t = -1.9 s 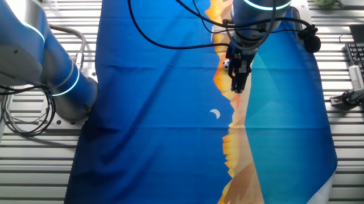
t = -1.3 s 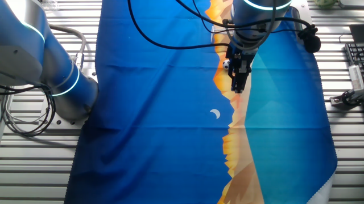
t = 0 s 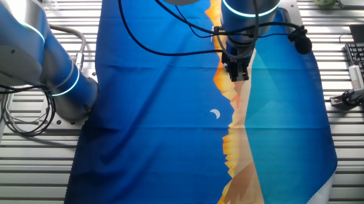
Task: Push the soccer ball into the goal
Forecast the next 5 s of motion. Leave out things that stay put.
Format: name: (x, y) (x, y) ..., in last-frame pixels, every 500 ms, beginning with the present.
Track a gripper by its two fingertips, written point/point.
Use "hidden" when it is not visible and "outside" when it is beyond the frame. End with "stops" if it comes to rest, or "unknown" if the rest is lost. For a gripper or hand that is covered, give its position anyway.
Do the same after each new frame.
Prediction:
gripper: (233, 75)/(234, 79) (233, 77)/(233, 77) (232, 79)/(232, 79) (231, 81)/(231, 81) (230, 83)/(230, 83) stops

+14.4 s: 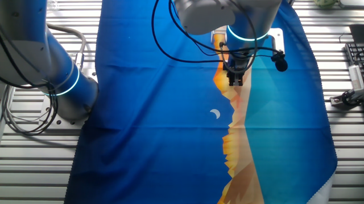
small soccer ball: (227, 65) (227, 65) (227, 65) (227, 64) (227, 64) (227, 64) (227, 62) (227, 60) (226, 58) stops
gripper: (232, 82)/(232, 82) (232, 79)/(232, 79) (232, 76)/(232, 76) (231, 76)/(231, 76) (231, 75)/(231, 75) (231, 75)/(231, 75) (231, 71)/(231, 71) (231, 70)/(231, 70) (231, 70)/(231, 70) stops

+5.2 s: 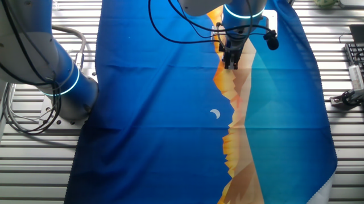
gripper: (229, 68)/(229, 68) (230, 65)/(230, 65) (230, 65)/(230, 65) (230, 64)/(230, 64) (230, 63)/(230, 63) (230, 62)/(230, 62) (231, 61)/(231, 61) stops

